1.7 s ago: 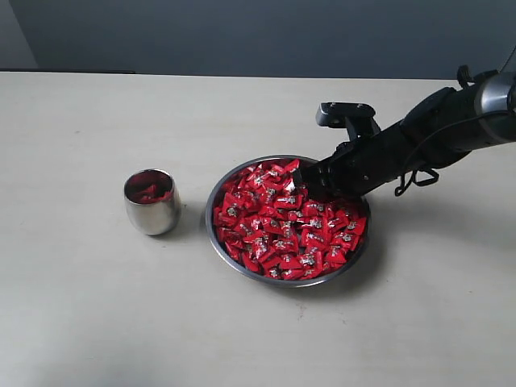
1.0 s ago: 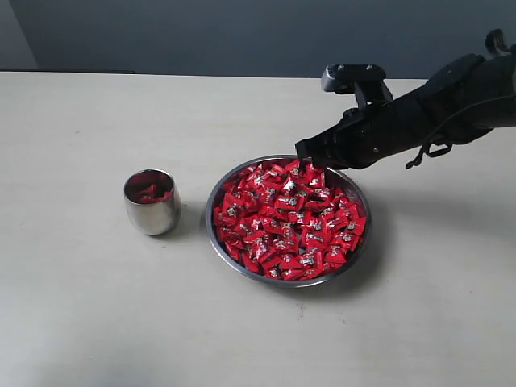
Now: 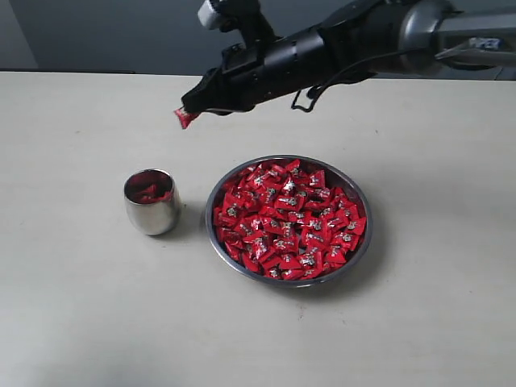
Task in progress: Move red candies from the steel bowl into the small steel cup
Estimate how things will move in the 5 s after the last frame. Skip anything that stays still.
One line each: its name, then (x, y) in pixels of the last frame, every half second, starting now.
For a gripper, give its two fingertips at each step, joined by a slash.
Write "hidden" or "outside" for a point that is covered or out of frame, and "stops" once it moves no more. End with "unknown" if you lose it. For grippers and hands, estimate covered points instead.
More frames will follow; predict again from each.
red wrapped candy: (186, 117) (162, 155) (153, 178) (151, 182) (152, 181) (155, 186) (151, 193) stops
robot's right gripper: (182, 105)/(182, 105) (147, 157)/(147, 156) (142, 178)/(142, 178) (140, 175)/(140, 175) (141, 168)/(141, 167) (147, 177)/(147, 177) (144, 187)/(150, 171) (143, 185)/(151, 165) (163, 147)/(164, 146) (232, 113)/(232, 113) (292, 124)/(292, 124)

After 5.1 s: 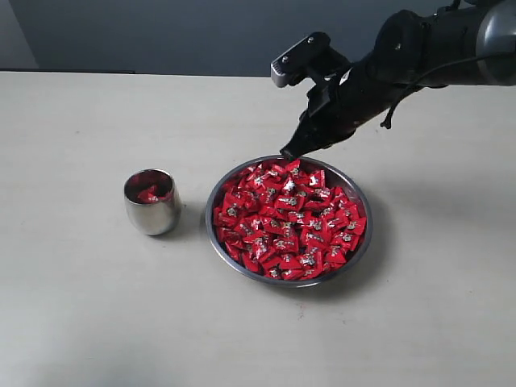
red wrapped candy: (315, 206) (315, 206) (315, 206) (315, 206) (316, 207) (317, 207) (317, 209) (317, 210) (316, 209) (315, 198) (286, 168)
robot's right gripper: (298, 140)/(299, 140) (318, 200)/(318, 199) (306, 203)/(306, 203) (315, 201)/(315, 201) (305, 202)/(310, 183) (303, 208)/(309, 191) (305, 217)/(310, 200) (306, 217)/(311, 200) (308, 210)/(310, 203) (313, 203)/(315, 197) (278, 167)/(282, 162)

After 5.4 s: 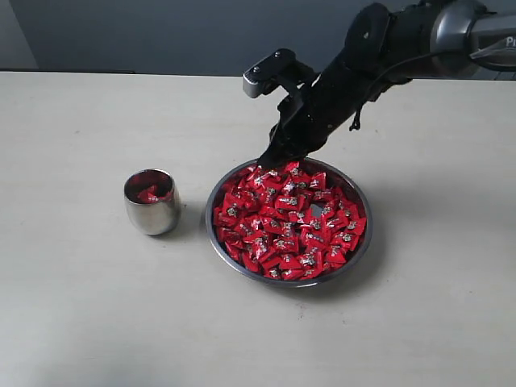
red wrapped candy: (266, 162) (264, 117) (160, 125) (145, 145) (129, 164) (134, 166) (145, 174) (156, 184) stops
robot's right gripper: (266, 165)/(272, 160) (265, 119)/(271, 115) (156, 122)/(160, 116) (131, 145)/(135, 139) (127, 163)/(132, 158) (131, 164)/(137, 158) (130, 171)/(142, 160) (129, 173)/(146, 160) (148, 130)/(167, 116) (200, 111)/(201, 110) (350, 134)/(351, 133)

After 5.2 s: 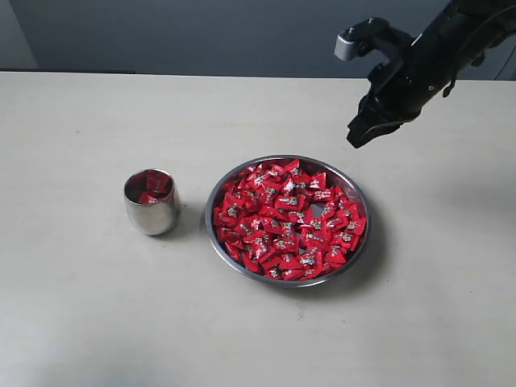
robot's right gripper: (348, 145)/(348, 144) (295, 195)/(296, 194) (288, 190)/(289, 189) (283, 159)/(283, 159) (285, 171)/(286, 171) (270, 182)/(289, 172) (271, 192)/(289, 183) (279, 192)/(297, 182) (273, 194)/(291, 186) (273, 202)/(291, 194) (284, 201)/(293, 196)

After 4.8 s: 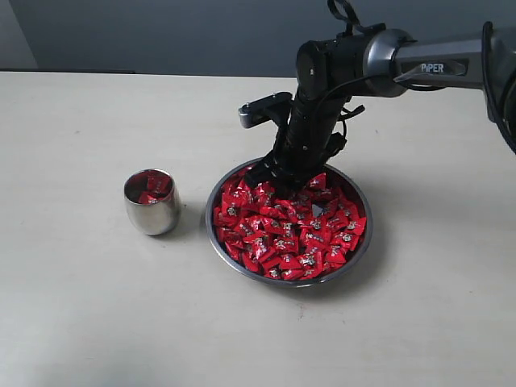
red wrapped candy: (288, 195) (291, 169) (253, 148) (187, 132) (142, 149) (134, 172) (140, 181) (148, 186) (151, 188) hidden (149, 186)
robot's right gripper: (278, 201)/(287, 197) (283, 172)/(292, 167) (265, 117)/(275, 114) (181, 110)/(190, 107) (127, 129)/(133, 124) (116, 167)/(120, 159) (129, 178)/(132, 168) (132, 180)/(134, 170) (134, 179)/(136, 168) (132, 187)/(138, 166) (122, 153)/(130, 130)

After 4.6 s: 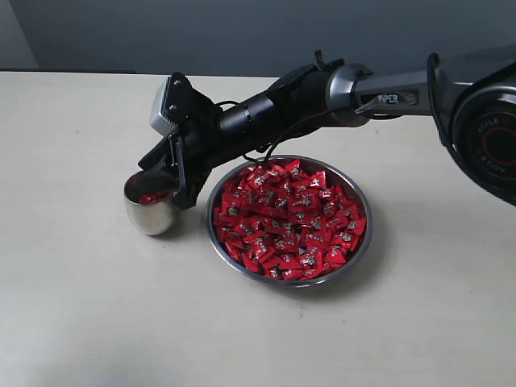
robot's right gripper: (131, 188)/(137, 166) (124, 142)/(134, 120) (149, 106)/(149, 106) (284, 92)/(284, 92) (352, 108)/(352, 108) (337, 138)/(338, 138) (325, 152)/(325, 152) (335, 123)/(336, 123) (315, 180)/(315, 180) (298, 193)/(300, 192) (290, 201)/(313, 193)

